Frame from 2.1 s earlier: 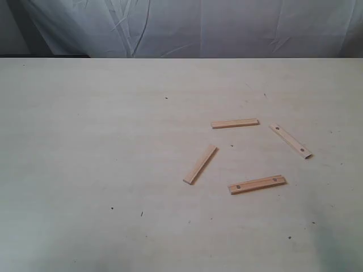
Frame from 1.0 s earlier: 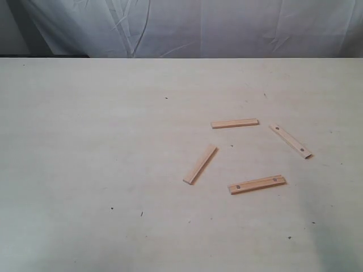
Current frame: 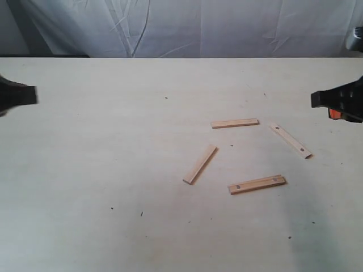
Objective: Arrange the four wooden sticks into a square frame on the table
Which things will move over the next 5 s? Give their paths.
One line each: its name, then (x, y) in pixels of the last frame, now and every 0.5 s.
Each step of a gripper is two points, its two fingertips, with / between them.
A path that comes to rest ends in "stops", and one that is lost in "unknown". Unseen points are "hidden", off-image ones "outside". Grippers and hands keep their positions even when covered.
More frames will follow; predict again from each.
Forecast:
wooden stick with two dots: (290, 141) (287, 139) (283, 138) (279, 137) (264, 133) (259, 133) stops
plain wooden stick: (200, 164) (200, 164) (200, 164) (200, 164) (200, 164) (200, 164) (200, 164) (200, 164) (204, 164) (209, 163) (209, 163)
robot's left gripper: (25, 91)/(25, 91) (175, 132)/(175, 133) (179, 132)/(179, 132) (169, 126)/(169, 126) (170, 127)/(170, 127) (172, 127)/(172, 127) (173, 128)/(173, 128) (176, 140)/(176, 140) (191, 163)/(209, 173) (222, 118)/(223, 118) (211, 142)/(223, 152)
robot's right gripper: (332, 114)/(332, 114) (302, 132)/(315, 130) (282, 142)/(300, 140) (270, 136)/(279, 136) (248, 133)/(257, 133) (253, 131)/(262, 131) (245, 126)/(267, 128) (277, 124)/(277, 124) (305, 120)/(305, 120) stops

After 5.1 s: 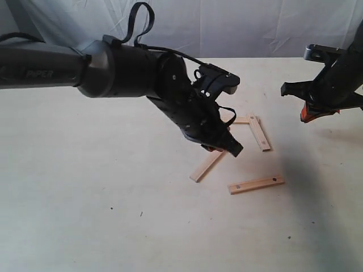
wooden stick with two dots: (260, 134) (260, 134) (260, 134) (260, 134) (261, 133) (262, 133) (259, 134) (256, 132) (254, 129) stops
plain wooden stick: (209, 163) (209, 163) (213, 148) (218, 133) stops
robot's left gripper: (212, 139)/(226, 150) (204, 160)/(217, 170) (210, 139)/(219, 143) (217, 126)/(227, 127) (215, 135)/(224, 135) (215, 136)/(225, 136) (216, 135)/(225, 135) (218, 135)/(228, 134) (206, 126)/(225, 123) (121, 104)/(143, 108) (78, 123)/(103, 129)
robot's right gripper: (303, 119)/(303, 119) (303, 118)/(303, 118) (303, 118)/(303, 118) (299, 116)/(299, 116) (284, 118)/(285, 118) (272, 129)/(273, 129) (266, 139)/(266, 139) (264, 142)/(264, 142) (278, 122)/(279, 122) (258, 171)/(262, 164) (256, 191)/(253, 170)

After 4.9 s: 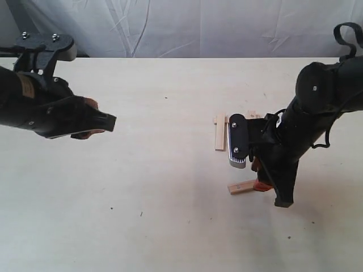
wooden stick with two dots: (257, 185) (256, 187) (244, 153) (239, 139) (238, 144) stops
robot's left gripper: (82, 121)/(107, 126) (82, 123)/(107, 128) (86, 114)/(110, 118) (89, 108)/(113, 112) (89, 107)/(114, 111) (91, 107)/(109, 111) (35, 81)/(35, 81) outside stops
robot's right gripper: (257, 191)/(255, 171) (256, 200)/(252, 180) (244, 172)/(243, 161) (235, 146)/(234, 137) (235, 150)/(235, 140) (238, 128)/(243, 121) (308, 121)/(308, 121) outside outside outside outside

